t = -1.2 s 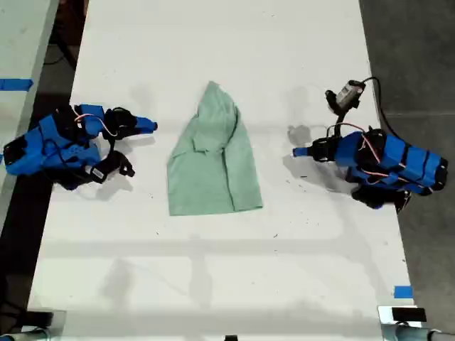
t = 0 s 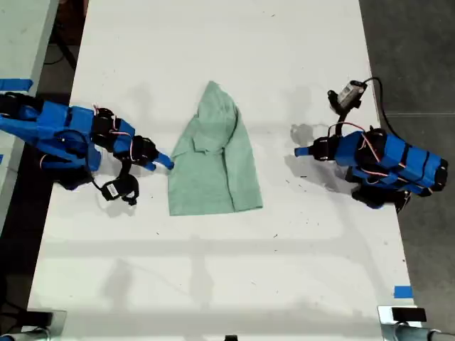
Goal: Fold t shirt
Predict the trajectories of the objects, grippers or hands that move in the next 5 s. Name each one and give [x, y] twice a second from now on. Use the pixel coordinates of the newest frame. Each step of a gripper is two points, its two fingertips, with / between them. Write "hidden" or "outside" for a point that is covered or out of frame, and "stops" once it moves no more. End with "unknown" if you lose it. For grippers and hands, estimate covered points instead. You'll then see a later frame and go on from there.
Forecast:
robot's left gripper: [157, 167]/[167, 166] [170, 178]/[176, 178] [162, 174]/[162, 174] [211, 177]/[213, 177] [206, 167]/[211, 168] [168, 118]/[168, 118] [155, 124]/[155, 124] stops

